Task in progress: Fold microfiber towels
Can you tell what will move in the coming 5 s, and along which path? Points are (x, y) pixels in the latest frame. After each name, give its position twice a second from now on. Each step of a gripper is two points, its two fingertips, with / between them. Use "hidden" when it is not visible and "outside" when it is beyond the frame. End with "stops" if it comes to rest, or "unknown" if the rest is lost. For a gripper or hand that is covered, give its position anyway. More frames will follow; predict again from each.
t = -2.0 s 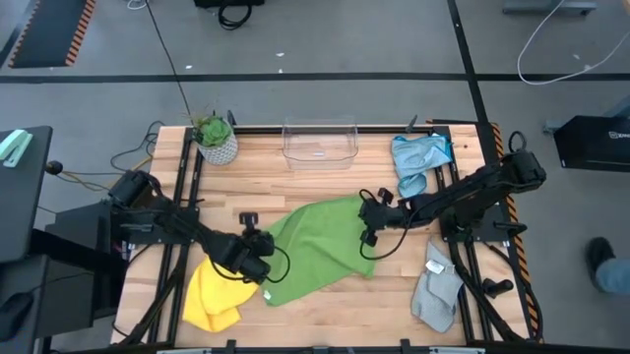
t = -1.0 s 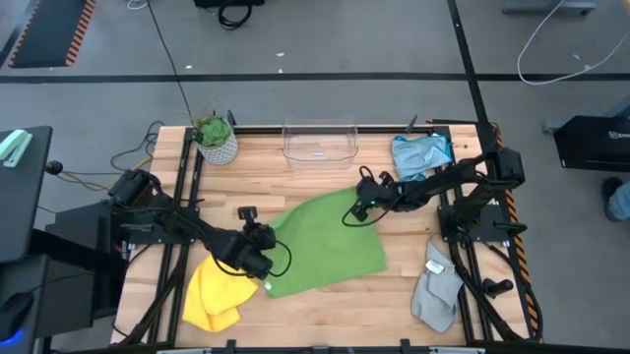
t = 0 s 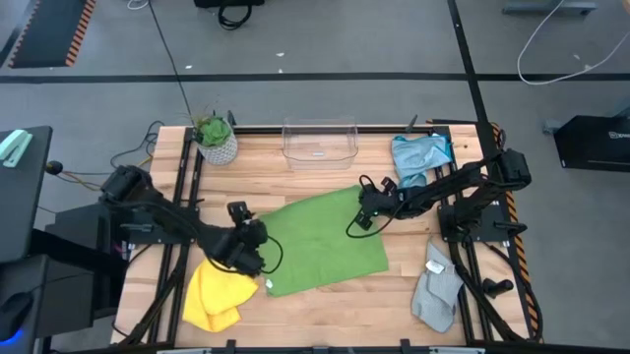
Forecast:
robot's left gripper: (255, 214)/(259, 229) (269, 237)/(269, 244) (273, 255)/(273, 258) (272, 264)/(272, 267) (275, 281)/(271, 295) (270, 289)/(267, 297) (275, 285)/(274, 286) (277, 282)/(277, 282) stops
robot's right gripper: (362, 200)/(362, 199) (361, 209)/(362, 208) (365, 242)/(365, 242) (372, 261)/(372, 260) (364, 274)/(365, 266) (364, 275)/(365, 266) (369, 286)/(368, 276) (384, 298)/(383, 284) (385, 295)/(385, 285) (387, 281)/(387, 278) (388, 281)/(388, 280)

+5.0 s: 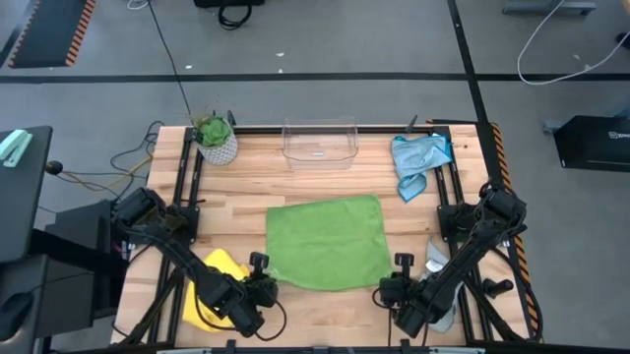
robot's left gripper: (275, 280)/(275, 280) (271, 280)/(271, 280) (271, 279)/(271, 280) (274, 277)/(274, 277) (282, 248)/(282, 249) (279, 244)/(279, 244) (276, 245)/(277, 245) (270, 260)/(270, 260) (263, 296)/(263, 296) (261, 253)/(261, 254) (268, 239)/(268, 239)
robot's right gripper: (388, 281)/(388, 280) (398, 284)/(395, 271) (383, 287)/(381, 276) (377, 291)/(377, 282) (362, 288)/(363, 272) (371, 279)/(373, 268) (381, 275)/(383, 269) (383, 276)/(383, 275) (384, 300)/(384, 299) (372, 259)/(372, 259) (380, 244)/(380, 244)

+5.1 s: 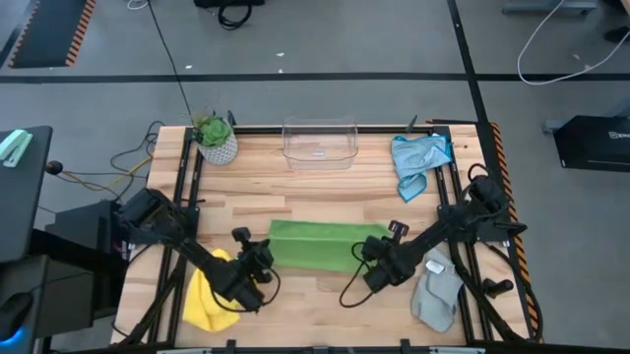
robot's left gripper: (267, 239)/(267, 239) (267, 232)/(267, 232) (273, 223)/(274, 224) (275, 219)/(275, 219) (274, 213)/(275, 216) (281, 225)/(284, 238) (292, 231)/(292, 232) (294, 247)/(294, 248) (298, 262)/(298, 263) (290, 244)/(290, 245) (289, 258)/(289, 258)
robot's right gripper: (383, 243)/(383, 243) (376, 235)/(376, 235) (377, 229)/(377, 229) (382, 227)/(383, 227) (390, 226)/(391, 224) (383, 227)/(391, 217) (371, 233)/(371, 233) (369, 214)/(369, 214) (365, 210)/(365, 209) (377, 232)/(377, 231) (365, 204)/(366, 204)

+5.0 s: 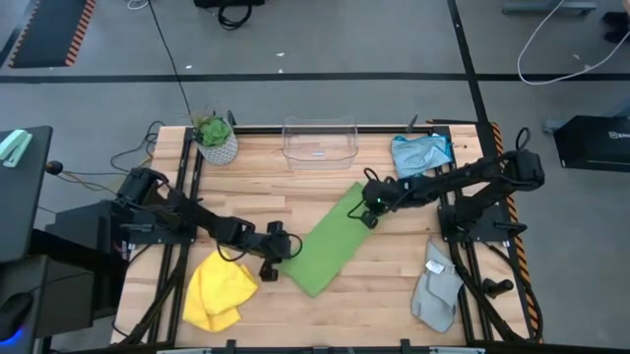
robot's left gripper: (290, 259)/(290, 259) (306, 275)/(306, 275) (293, 281)/(293, 281) (286, 276)/(286, 277) (286, 263)/(286, 263) (295, 252)/(295, 252) (300, 242)/(300, 242) (299, 242)/(299, 243) (299, 249)/(299, 251) (302, 262)/(301, 266) (302, 261)/(300, 270)
robot's right gripper: (365, 203)/(365, 203) (352, 217)/(352, 217) (348, 199)/(348, 199) (327, 199)/(327, 199) (311, 204)/(311, 203) (331, 220)/(331, 220) (333, 206)/(333, 206) (341, 228)/(340, 224) (355, 292)/(352, 279) (354, 316)/(346, 302) (353, 311)/(347, 301)

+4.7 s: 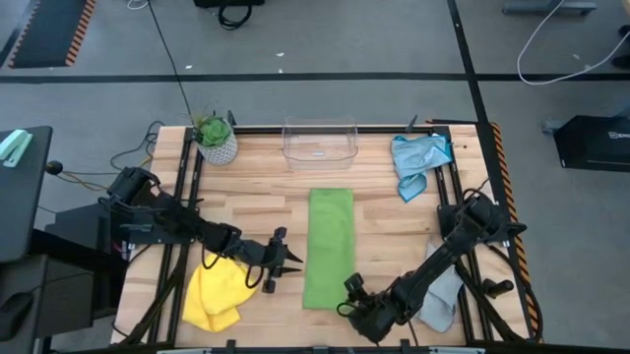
green microfiber towel: (330, 249) (330, 249) (330, 248) (330, 245) (331, 238) (331, 230) (331, 223) (332, 218) stops
robot's left gripper: (302, 262)/(301, 270) (301, 261)/(300, 270) (301, 261)/(300, 270) (300, 261)/(299, 270) (301, 243)/(301, 243) (281, 219)/(281, 220) (278, 213)/(279, 213) (278, 213)/(278, 214) (278, 213)/(279, 214) (280, 218)/(280, 218) (281, 218)/(281, 219)
robot's right gripper: (353, 314)/(346, 301) (353, 311)/(348, 304) (349, 305)/(348, 303) (344, 299)/(343, 297) (334, 270)/(334, 267) (334, 224)/(335, 222) (341, 206)/(342, 205) (342, 194)/(344, 193) (344, 193)/(350, 188) (330, 195)/(334, 183) (319, 201)/(320, 189)

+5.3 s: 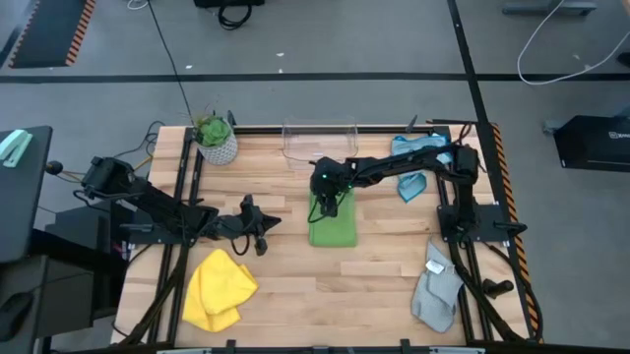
robot's left gripper: (281, 220)/(281, 221) (304, 232)/(305, 233) (312, 234)/(313, 234) (312, 235)/(312, 236) (312, 236)/(312, 236) (312, 236)/(312, 236) (312, 236)/(312, 237) (312, 237)/(312, 238) (312, 238)/(312, 238) (310, 239)/(311, 245) (307, 241)/(307, 254)

